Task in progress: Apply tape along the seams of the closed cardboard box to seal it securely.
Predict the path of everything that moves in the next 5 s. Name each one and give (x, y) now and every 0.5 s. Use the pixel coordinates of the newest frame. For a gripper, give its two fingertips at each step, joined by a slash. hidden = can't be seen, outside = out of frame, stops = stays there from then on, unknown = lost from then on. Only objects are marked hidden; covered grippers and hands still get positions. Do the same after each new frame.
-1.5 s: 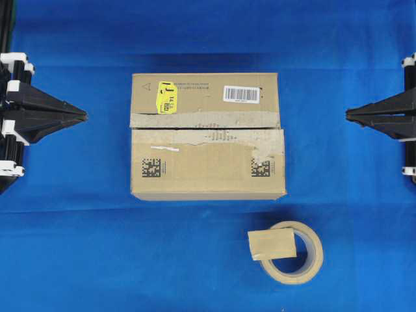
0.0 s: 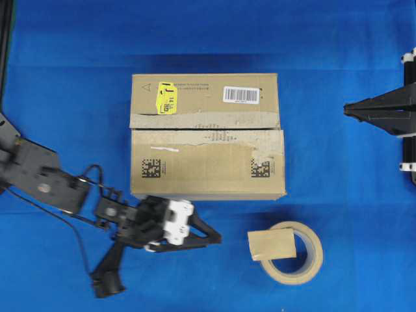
piece of tan packing tape: (272, 244) (273, 244) (273, 244) (267, 237) (254, 221) (240, 204) (232, 171) (224, 137) (217, 131) (211, 131) (211, 131)
left gripper: (221, 237)/(220, 241) (235, 240)/(234, 244) (248, 243)/(247, 247) (252, 238)/(251, 241) (241, 221)/(240, 225) (231, 204)/(230, 208) (224, 170)/(224, 174) (218, 136)/(218, 140) (206, 131)/(206, 135) (195, 132)/(195, 136) (194, 131)/(194, 135)
right gripper: (344, 107)/(344, 112) (342, 109)/(342, 113) (341, 110)/(341, 114) (341, 110)/(341, 114) (342, 108)/(342, 113) (344, 107)/(344, 111) (343, 105)/(343, 110) (342, 104)/(342, 108) (332, 107)/(332, 112) (315, 112)/(315, 117) (279, 114)/(279, 123)

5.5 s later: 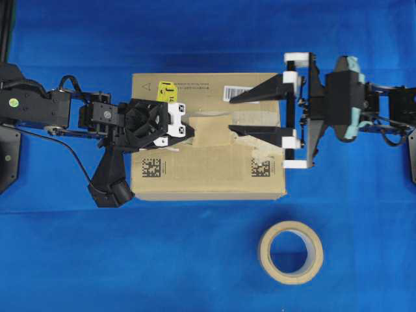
left gripper: (194, 131)/(194, 135) (194, 131)/(194, 135) (194, 131)/(194, 135) (192, 130)/(192, 135) (191, 128)/(191, 132) (191, 125)/(191, 130) (189, 123)/(187, 131) (186, 123)/(177, 139) (193, 125)/(185, 139) (207, 128)/(204, 134) (204, 127)/(204, 131)
right gripper: (229, 101)/(229, 127) (218, 110)/(218, 130) (216, 116)/(215, 135) (215, 117)/(214, 135) (215, 118)/(215, 135) (215, 119)/(215, 136) (218, 118)/(218, 135) (222, 116)/(222, 134) (217, 114)/(217, 127) (206, 111)/(206, 118) (199, 117)/(199, 120)

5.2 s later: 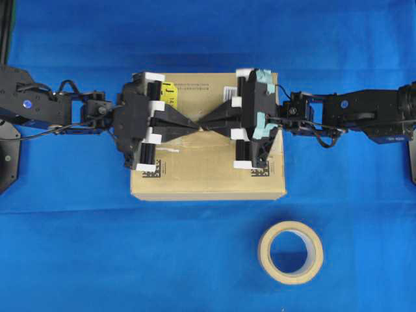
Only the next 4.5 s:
left gripper: (199, 126)/(199, 129) (187, 123)/(187, 127) (186, 127)/(186, 130) (195, 134)/(195, 137) (203, 142)/(203, 145) (188, 143)/(188, 146) (172, 142)/(172, 145) (142, 135)/(142, 139) (96, 130)/(96, 134) (79, 133)/(79, 136)
right gripper: (198, 121)/(198, 124) (215, 124)/(215, 127) (216, 127)/(216, 130) (205, 129)/(205, 133) (194, 132)/(194, 135) (212, 136)/(212, 139) (225, 136)/(225, 139) (253, 131)/(253, 135) (307, 131)/(307, 135) (330, 137)/(330, 141)

